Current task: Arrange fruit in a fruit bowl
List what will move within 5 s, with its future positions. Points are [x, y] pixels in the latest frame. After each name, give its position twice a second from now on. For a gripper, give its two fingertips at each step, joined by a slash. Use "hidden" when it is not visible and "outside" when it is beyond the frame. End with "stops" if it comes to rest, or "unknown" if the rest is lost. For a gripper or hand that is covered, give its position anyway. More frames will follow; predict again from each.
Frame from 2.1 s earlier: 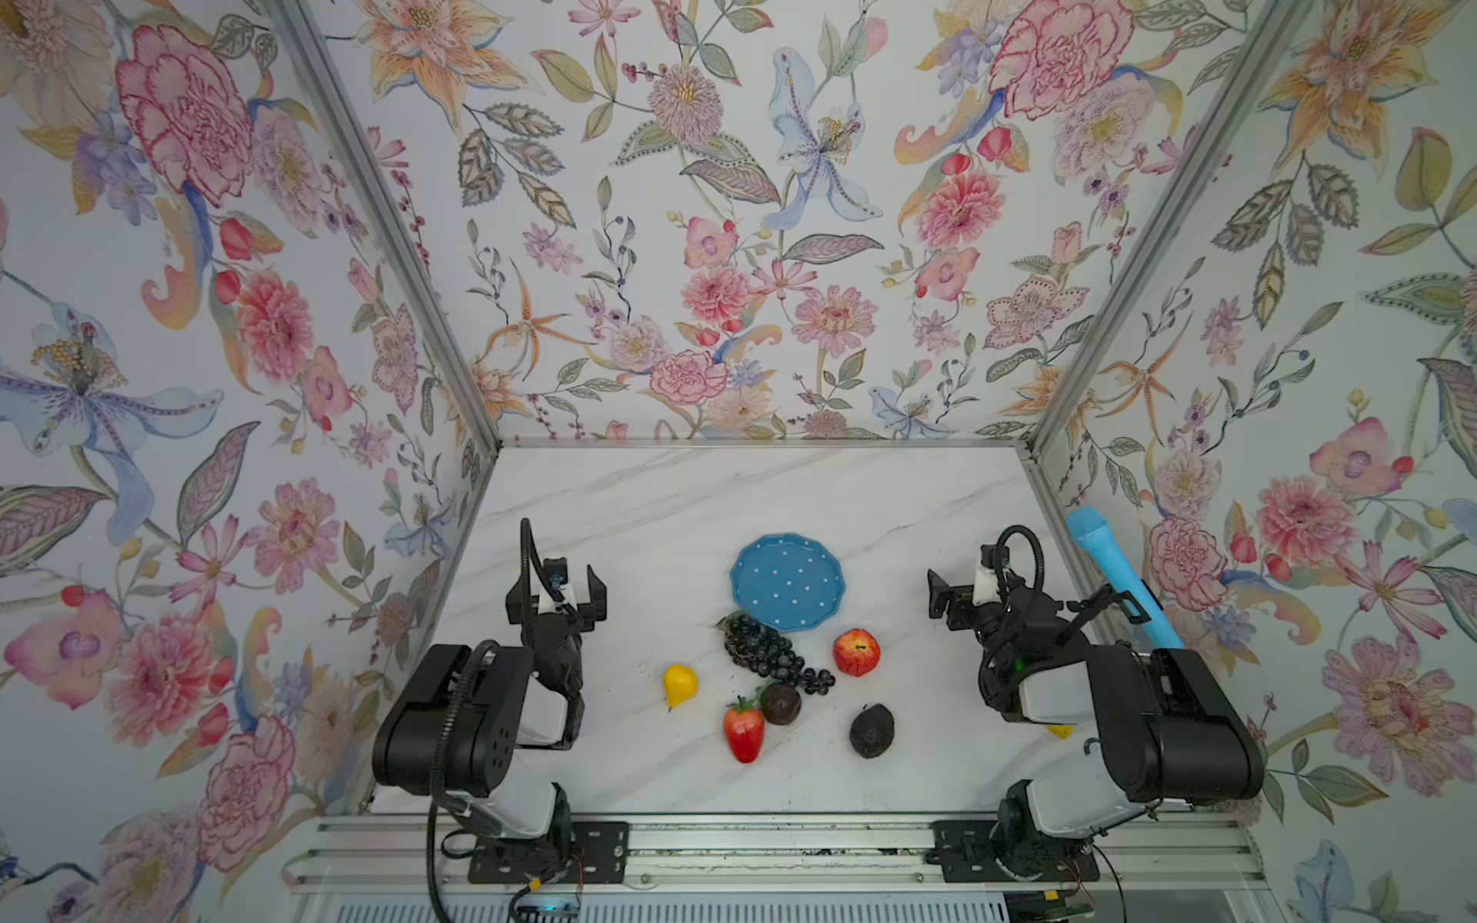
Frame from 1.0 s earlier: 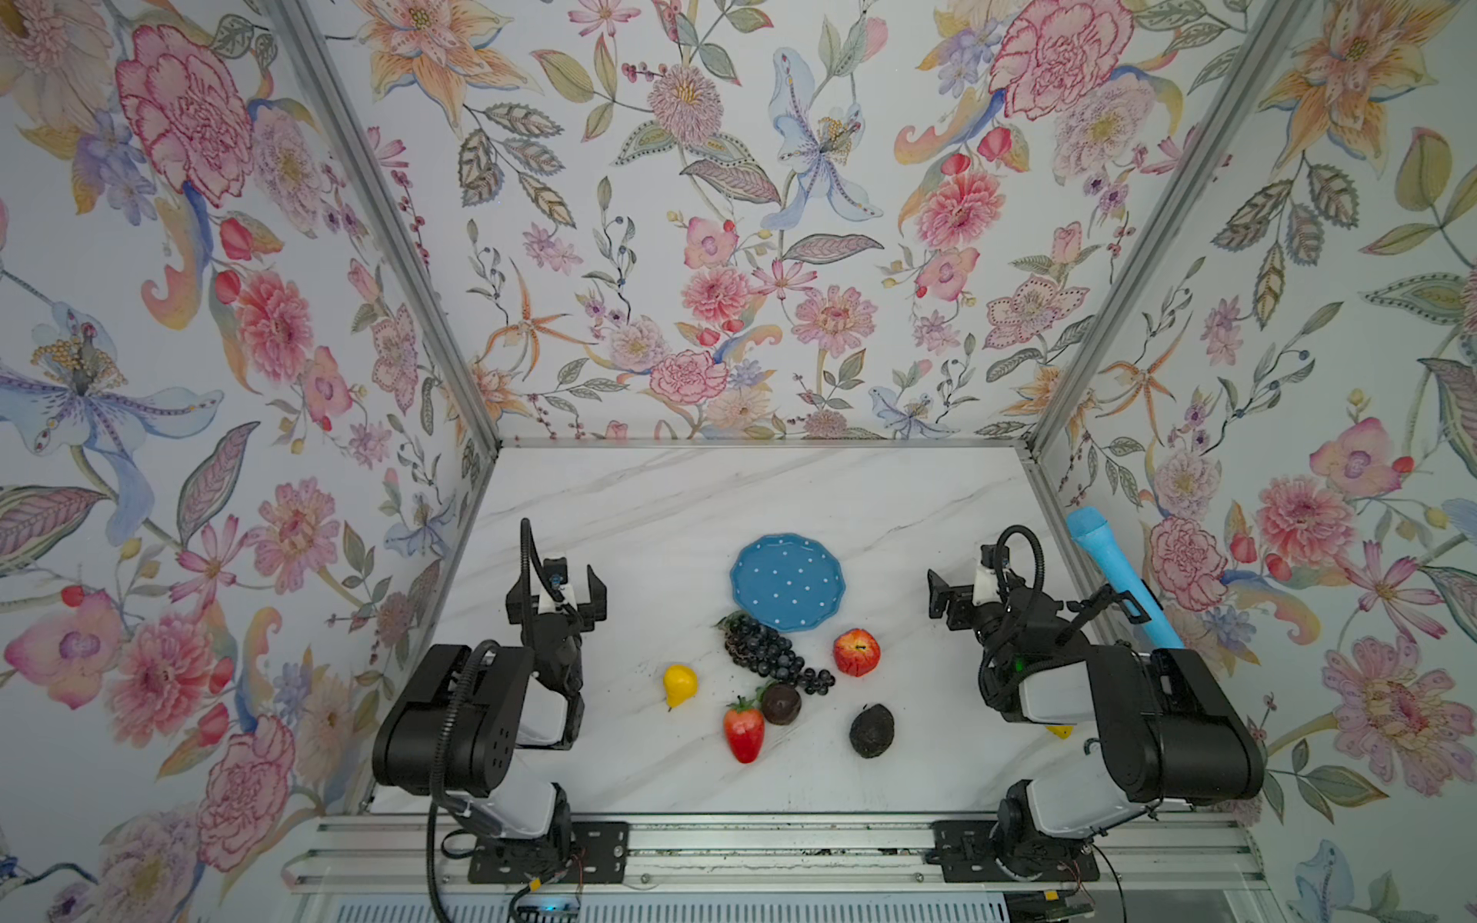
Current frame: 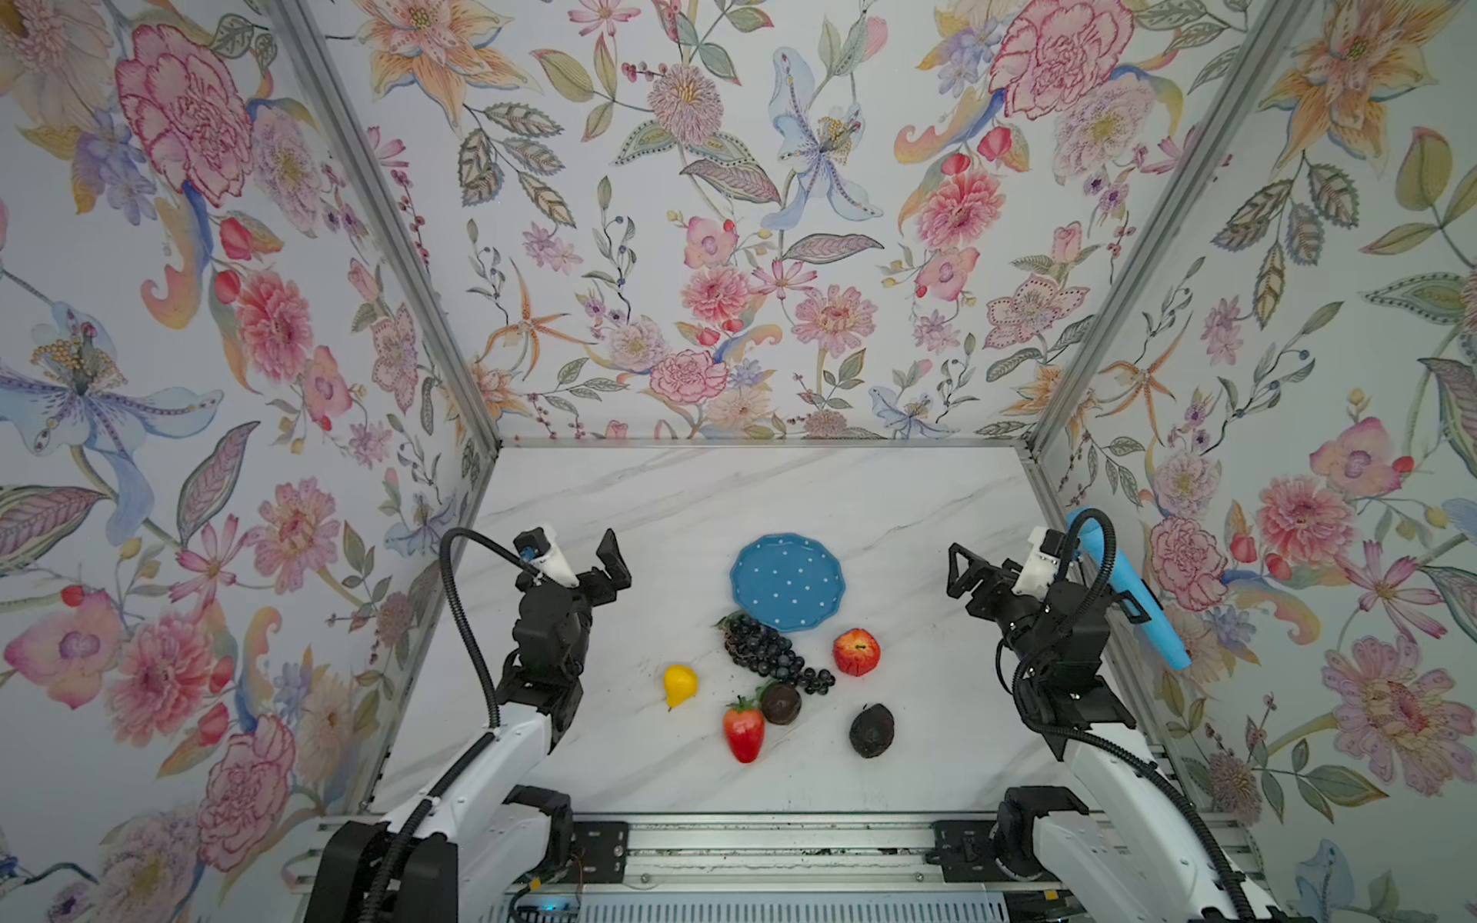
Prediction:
blue dotted bowl: [787, 581] [787, 581] [787, 581] [787, 581] [767, 578] stops
robot's left gripper: [556, 550]/[612, 533] [670, 523]/[721, 524] [702, 545]/[749, 551] [707, 553]/[753, 558] [683, 564]/[728, 564] [665, 553]/[714, 552] [646, 558]/[699, 557] stops
robot's right gripper: [952, 547]/[1002, 563] [876, 572]/[930, 577] [846, 579]/[898, 583] [807, 590]/[851, 598] [771, 582]/[810, 586] [802, 559]/[847, 563] [830, 612]/[886, 605] [832, 656]/[889, 646] [833, 668]/[885, 658] [831, 656]/[873, 648] [830, 655]/[873, 647]

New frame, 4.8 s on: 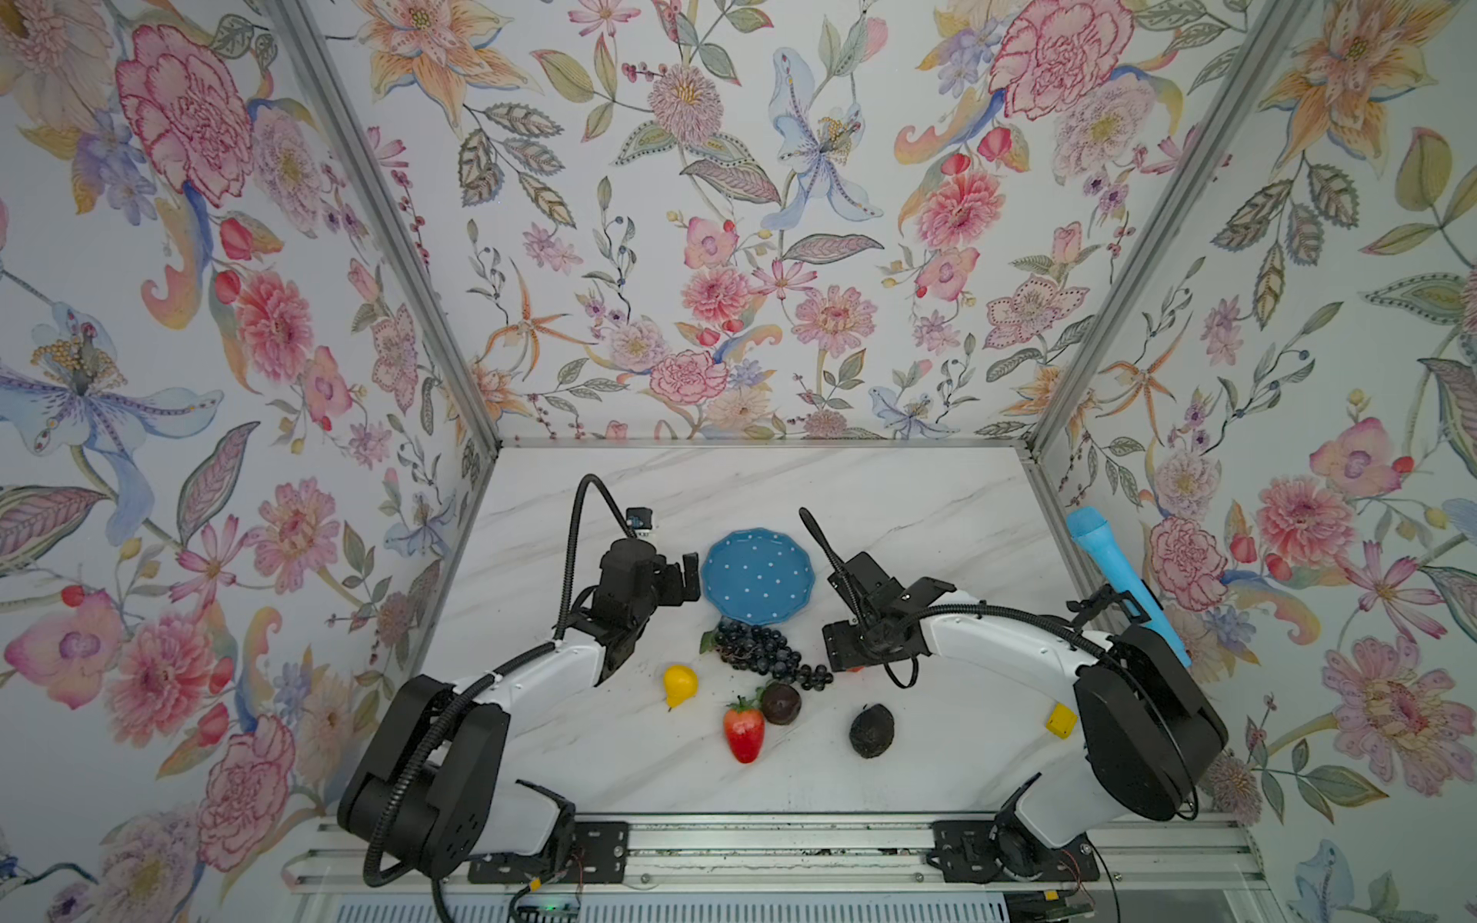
red apple: [856, 651] [856, 651] [856, 651] [856, 644] [849, 609] [808, 556] [795, 551] [785, 548] stops
robot's right gripper: [830, 655]/[873, 647] [830, 653]/[872, 645] [830, 652]/[871, 644] [832, 648]/[872, 640] [826, 614]/[866, 606] [787, 563]/[824, 553] [772, 554]/[806, 545] [764, 552]/[797, 543] stops

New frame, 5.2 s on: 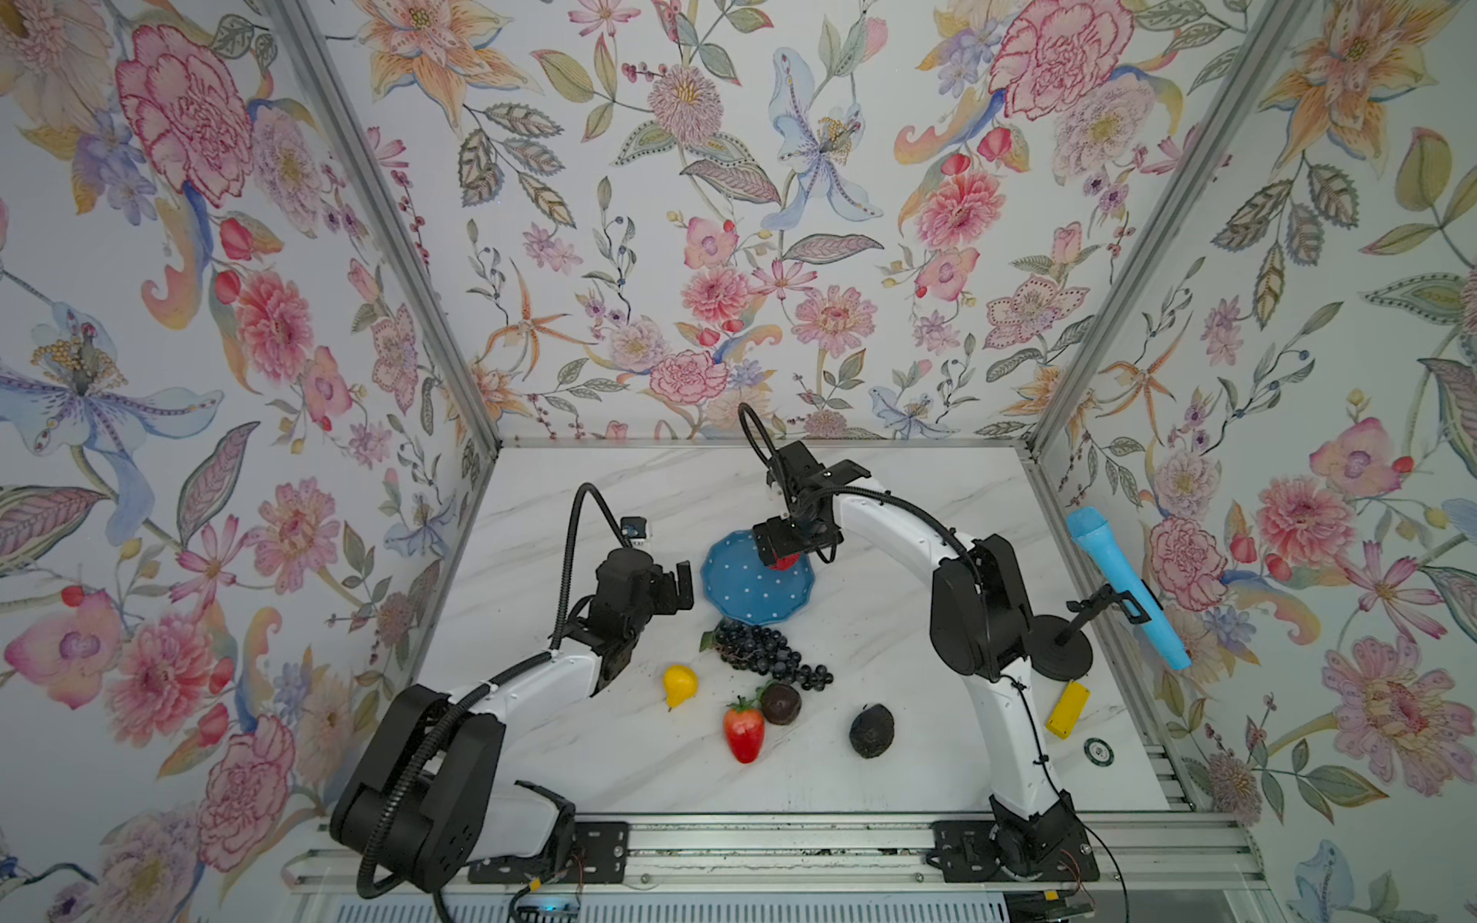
dark avocado: [872, 731] [872, 731] [872, 731] [872, 731] [872, 731] [872, 731] [872, 731] [870, 731] [870, 715] [870, 659] [835, 620]
robot's right gripper: [760, 556]/[808, 542] [805, 594]/[860, 575] [834, 682]/[898, 677] [859, 712]/[921, 728] [850, 719]/[906, 744] [847, 723]/[897, 745] [850, 725]/[890, 741] [850, 726]/[887, 740] [852, 715]/[889, 727] [854, 650]/[891, 659] [813, 613]/[849, 617]

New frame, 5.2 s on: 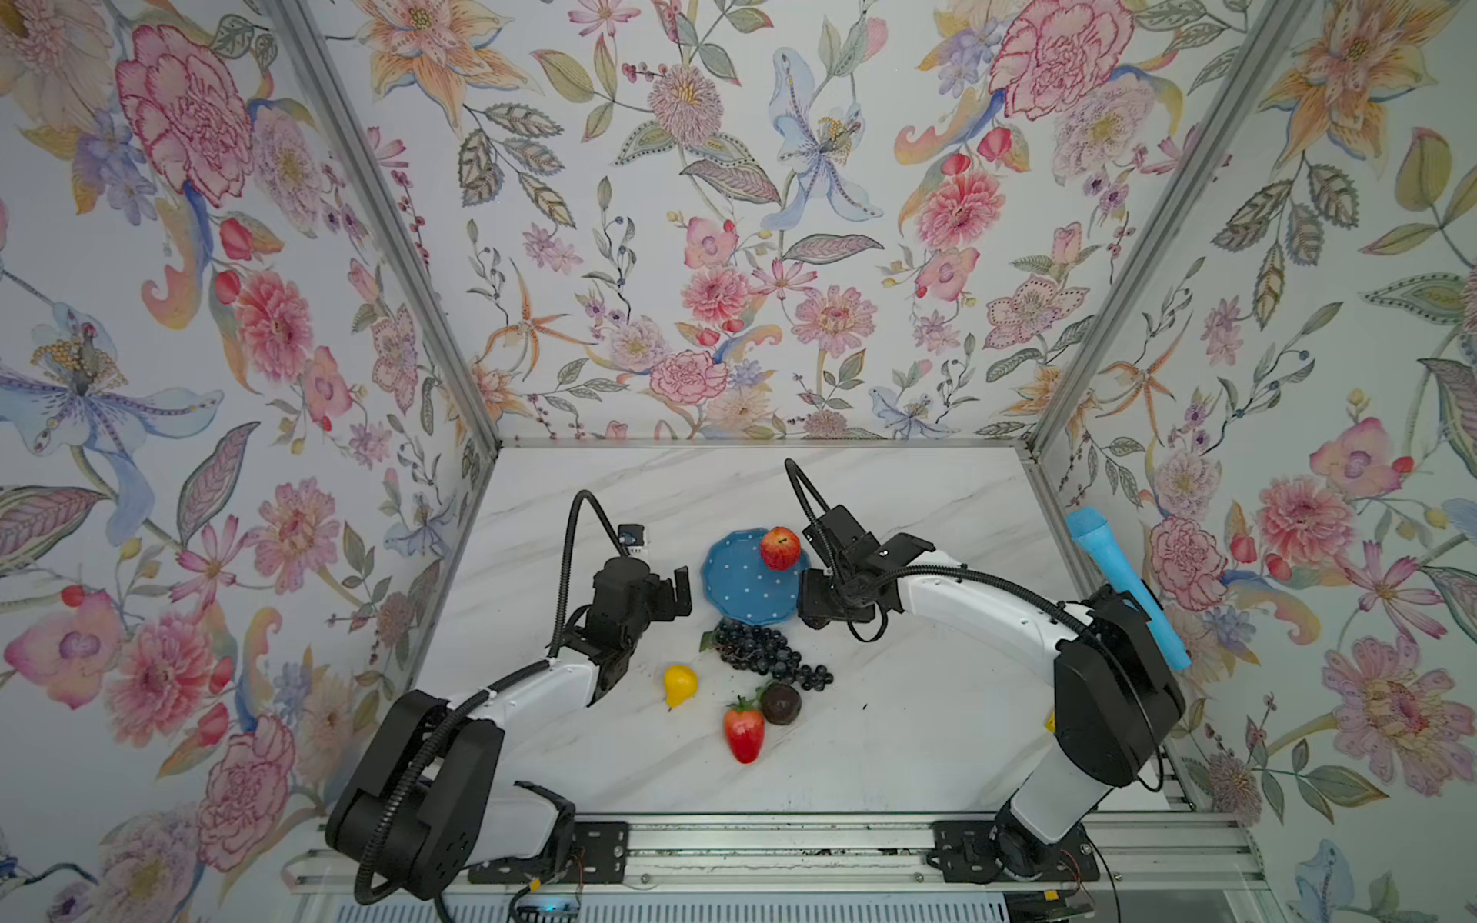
dark avocado: [819, 602] [798, 588] stops
robot's left gripper: [631, 571]/[686, 571] [631, 571]/[686, 571] [631, 571]/[686, 571] [632, 571]/[686, 571] [632, 572]/[687, 571] [632, 572]/[687, 571] [640, 576]/[694, 577] [665, 590]/[721, 596] [660, 646]/[716, 659] [654, 670]/[710, 680] [658, 682]/[706, 686]
robot's right gripper: [798, 604]/[835, 607] [779, 592]/[815, 593] [776, 585]/[811, 585] [775, 585]/[810, 586] [773, 584]/[810, 584] [772, 584]/[811, 584] [769, 579]/[820, 577] [842, 596]/[899, 586] [837, 581]/[892, 573] stops

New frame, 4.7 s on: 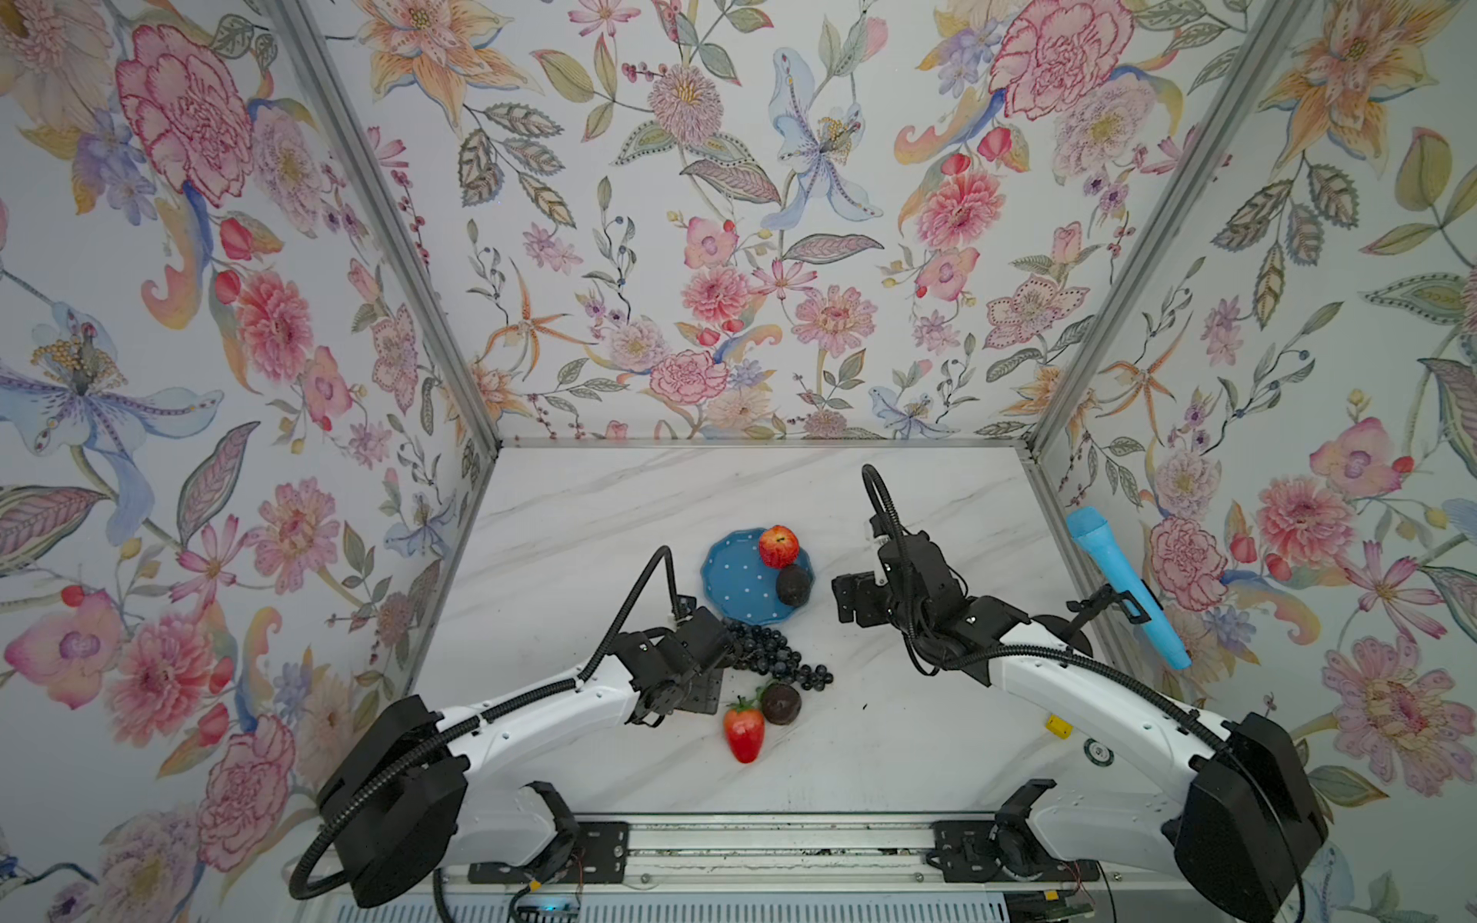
yellow lemon: hidden hidden [699, 683] [699, 683] hidden hidden hidden [732, 581] [738, 582] [747, 583] [738, 563]
robot's left gripper: [650, 676]/[706, 685] [664, 683]/[710, 686] [687, 659]/[727, 666] [682, 659]/[729, 670] [679, 672]/[714, 680] [659, 669]/[687, 678] [677, 615]/[705, 626] [722, 578]/[747, 587] [758, 573]/[773, 582] [767, 586]/[778, 596] [724, 540]/[750, 546]
robot's right gripper: [833, 584]/[887, 575] [831, 587]/[884, 579] [831, 589]/[884, 581] [832, 589]/[885, 582] [832, 589]/[884, 582] [827, 595]/[880, 587] [832, 590]/[883, 587] [827, 592]/[868, 586] [810, 595]/[830, 568] [793, 618]/[806, 577] [801, 606]/[828, 568]

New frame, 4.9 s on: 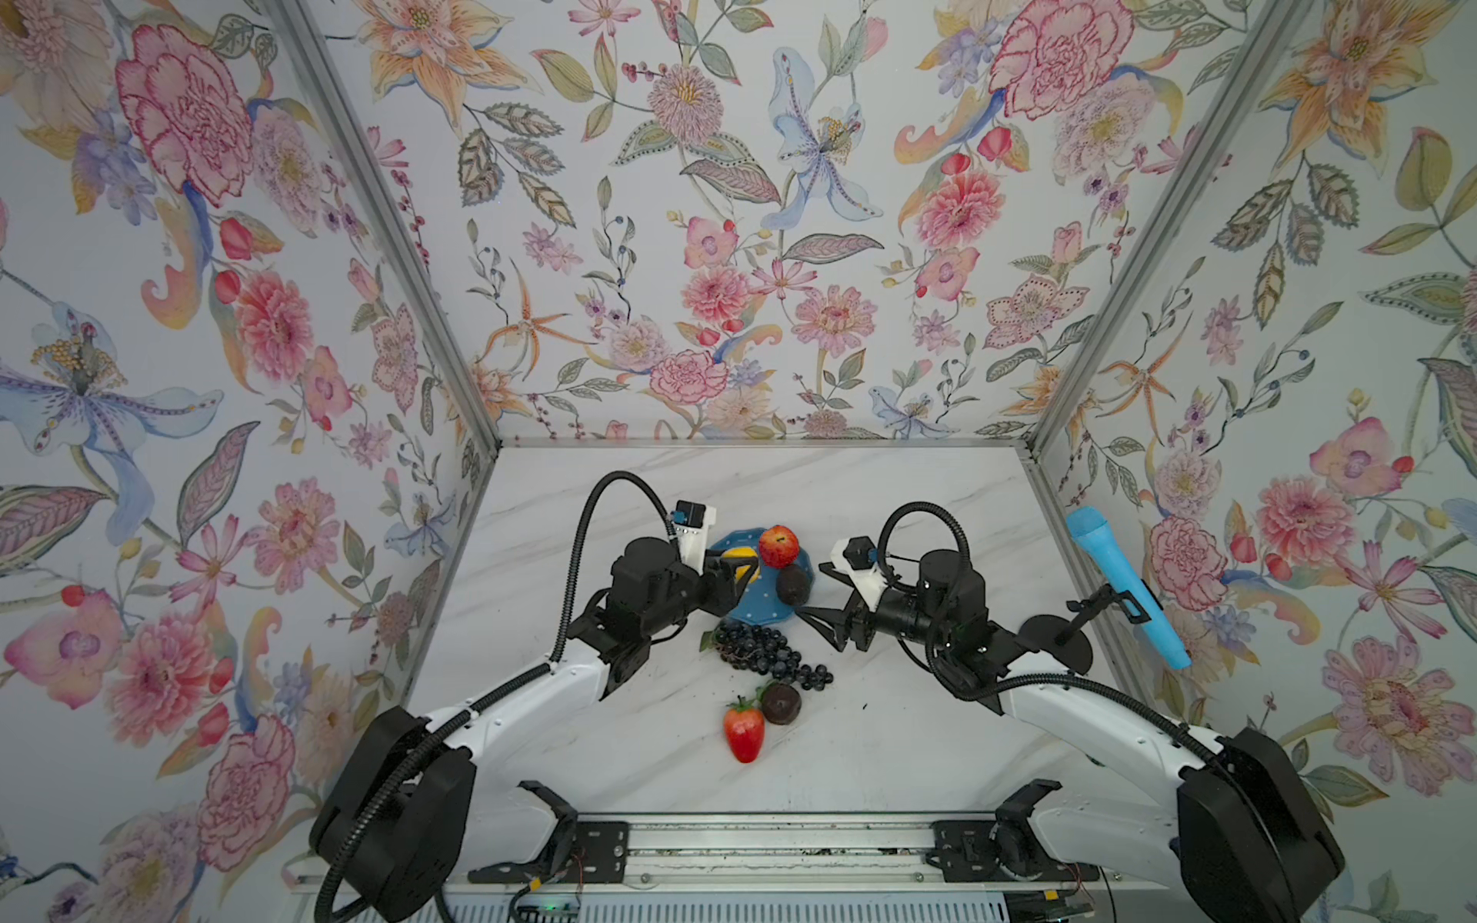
robot's left gripper: [734, 555]/[757, 562] [700, 540]/[726, 551] [717, 541]/[737, 558] [718, 547]/[737, 567] [718, 547]/[739, 569] [716, 536]/[748, 562] [666, 530]/[706, 537] [676, 553]/[714, 557] [692, 538]/[730, 542] stops
robot's right gripper: [796, 609]/[819, 569] [831, 603]/[867, 568] [840, 605]/[879, 572] stops

